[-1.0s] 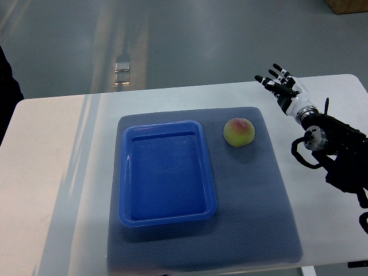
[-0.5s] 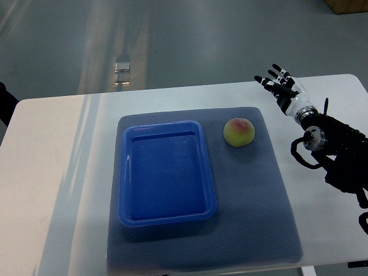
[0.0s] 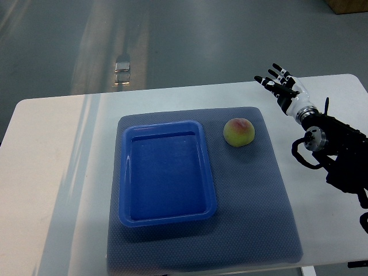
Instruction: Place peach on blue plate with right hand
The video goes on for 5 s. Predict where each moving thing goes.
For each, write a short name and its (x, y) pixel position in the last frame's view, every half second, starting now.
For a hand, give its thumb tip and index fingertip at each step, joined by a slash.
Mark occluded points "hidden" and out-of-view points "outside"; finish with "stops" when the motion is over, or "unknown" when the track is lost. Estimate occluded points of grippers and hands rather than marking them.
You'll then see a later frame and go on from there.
yellow-red peach: (239, 132) (239, 132) (239, 132) (239, 132) (239, 132) (239, 132) (239, 132) (239, 132) (221, 120) (204, 109) (187, 126)
right robot hand: (255, 78)/(274, 65) (256, 76)/(274, 63) (251, 78)/(268, 58) (244, 100)/(244, 70) (237, 122)/(219, 83) (241, 129)/(222, 95) (245, 136)/(224, 107) (249, 144)/(227, 118) (231, 131)/(210, 106) (212, 118)/(192, 94) (201, 126)/(177, 97)

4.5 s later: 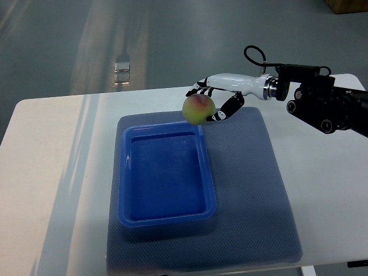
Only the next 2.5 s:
yellow-red peach: (199, 109) (187, 127) (175, 145) (168, 155) stops
right robot hand: (207, 119)/(187, 95) (200, 126)/(177, 98) (194, 133)/(167, 100) (200, 127)/(178, 95) (221, 104)/(216, 79) (242, 81)/(254, 64)

